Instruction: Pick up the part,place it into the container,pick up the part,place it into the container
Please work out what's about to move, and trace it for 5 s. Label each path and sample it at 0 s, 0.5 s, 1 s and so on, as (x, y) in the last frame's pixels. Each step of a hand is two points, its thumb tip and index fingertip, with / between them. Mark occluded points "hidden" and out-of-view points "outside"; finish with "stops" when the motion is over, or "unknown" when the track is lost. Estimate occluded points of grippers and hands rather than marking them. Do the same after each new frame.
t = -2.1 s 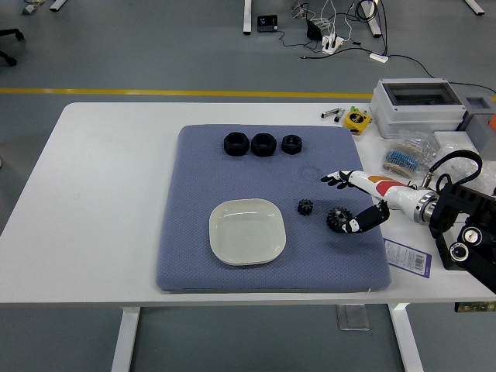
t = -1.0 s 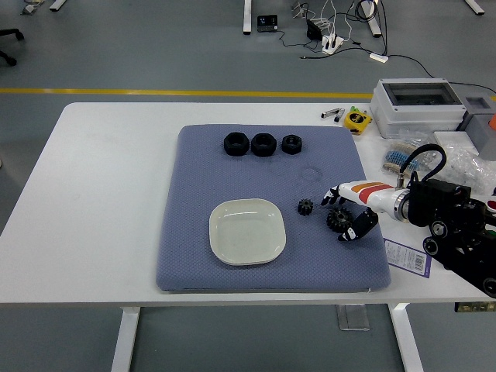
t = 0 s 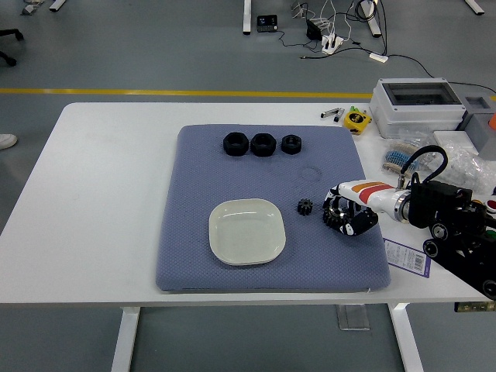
large black gear: (336, 216) (301, 212) (259, 224) (241, 240) stops
white and black five-fingered robot hand: (339, 229)/(325, 212) (307, 227)/(289, 205) (268, 236)/(245, 211) (251, 242)/(224, 205) (266, 226)/(244, 177) (288, 220)/(278, 181) (300, 227)/(297, 201) (307, 220)/(307, 206) (301, 208)/(301, 194) (294, 198)/(295, 190) (302, 198)/(304, 192)

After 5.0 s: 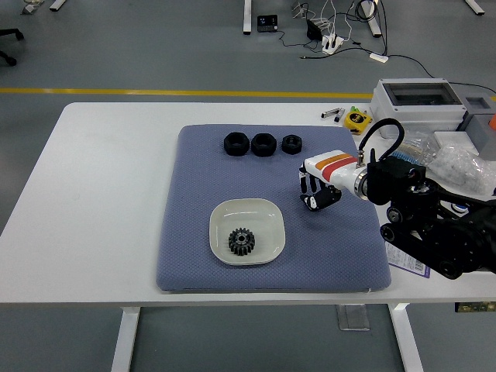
small black gear: (308, 202) (311, 202) (311, 202) (314, 204) (319, 207) (325, 208) (327, 207) stops
white and black five-fingered robot hand: (302, 198)/(304, 192) (305, 208)/(292, 168) (305, 214)/(295, 185) (309, 214)/(305, 199) (316, 212)/(312, 202) (323, 211)/(319, 202) (325, 213)/(321, 199) (323, 216)/(318, 194) (325, 216)/(318, 197) (330, 214)/(321, 199) (328, 211)/(319, 197)

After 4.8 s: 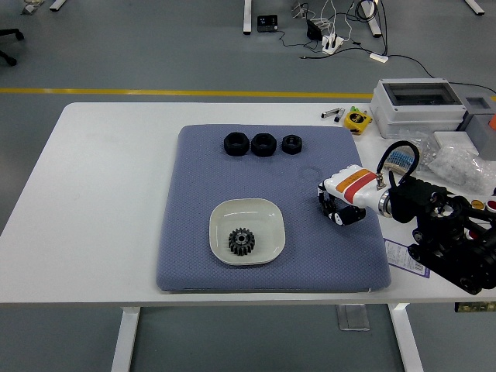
small black gear: (329, 207) (324, 198) (276, 207) (245, 224) (243, 230) stops
white and black five-fingered robot hand: (330, 215)/(321, 200) (325, 206)/(315, 192) (277, 216)/(267, 203) (247, 233)/(236, 219) (242, 240)/(232, 225) (244, 243)/(222, 217) (244, 244)/(215, 201) (238, 211)/(218, 159) (298, 141)/(278, 125) (369, 88)/(341, 99) (447, 106)/(409, 106)

